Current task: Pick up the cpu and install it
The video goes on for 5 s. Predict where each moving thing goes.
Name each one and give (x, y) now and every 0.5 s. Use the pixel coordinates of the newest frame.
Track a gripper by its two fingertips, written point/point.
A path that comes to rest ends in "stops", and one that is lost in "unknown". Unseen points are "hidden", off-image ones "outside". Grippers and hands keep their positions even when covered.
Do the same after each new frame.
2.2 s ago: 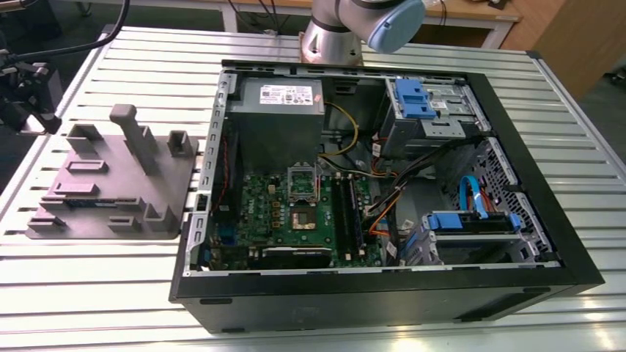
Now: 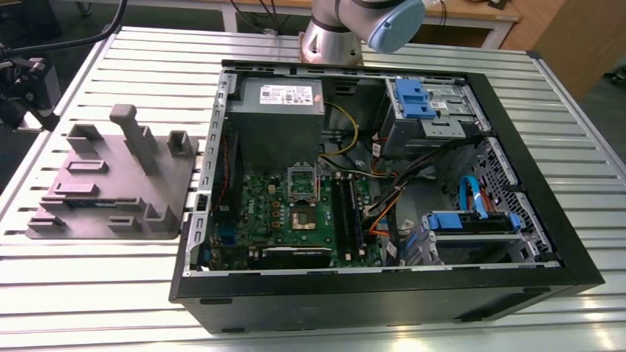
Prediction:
small square CPU chip: (30, 129) (29, 127) (24, 123) (22, 121) (19, 118) (16, 114) (13, 111) (9, 107) (6, 102) (3, 98) (2, 97)
gripper: (56, 131)/(27, 130) (56, 131)/(27, 130) (52, 127)/(23, 126) (48, 122)/(19, 121) (46, 120)/(16, 119) (44, 116)/(13, 115) (40, 113)/(10, 112) (37, 108)/(6, 107) (33, 104)/(1, 103) (29, 99)/outside (29, 99)/outside

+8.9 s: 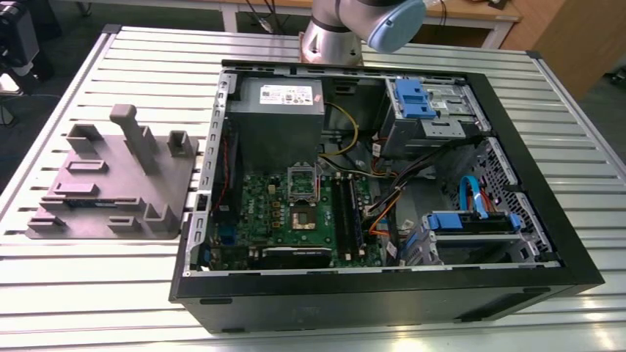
small square CPU chip: (8, 93) (8, 93) (9, 93) (10, 93) (12, 93) (13, 93) (14, 93) (15, 93) (18, 93) stops
gripper: (35, 95)/(2, 94) (35, 95)/(2, 94) (36, 95)/(3, 94) (37, 95)/(4, 94) (39, 95)/(6, 94) (41, 95)/(8, 94) (42, 95)/(9, 94) (43, 95)/(10, 94) (44, 95)/(12, 94) stops

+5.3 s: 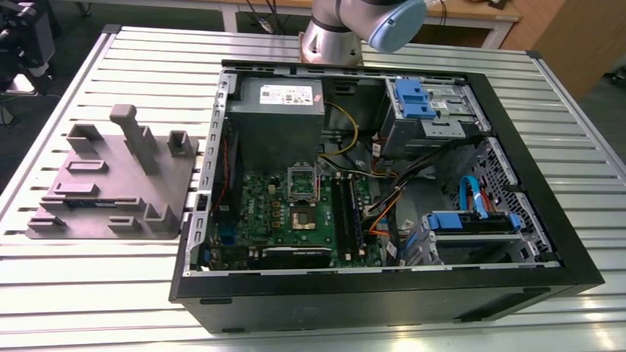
small square CPU chip: (22, 93) (22, 94) (23, 94) (24, 94) (24, 94) (25, 95) (28, 95) (34, 96) (37, 96) stops
gripper: (49, 95)/(16, 94) (49, 96)/(17, 94) (49, 97)/(16, 96) (49, 98)/(16, 96) (51, 98)/(18, 96) (52, 98)/(20, 96) (53, 98)/(21, 96) (61, 98)/(29, 97) stops

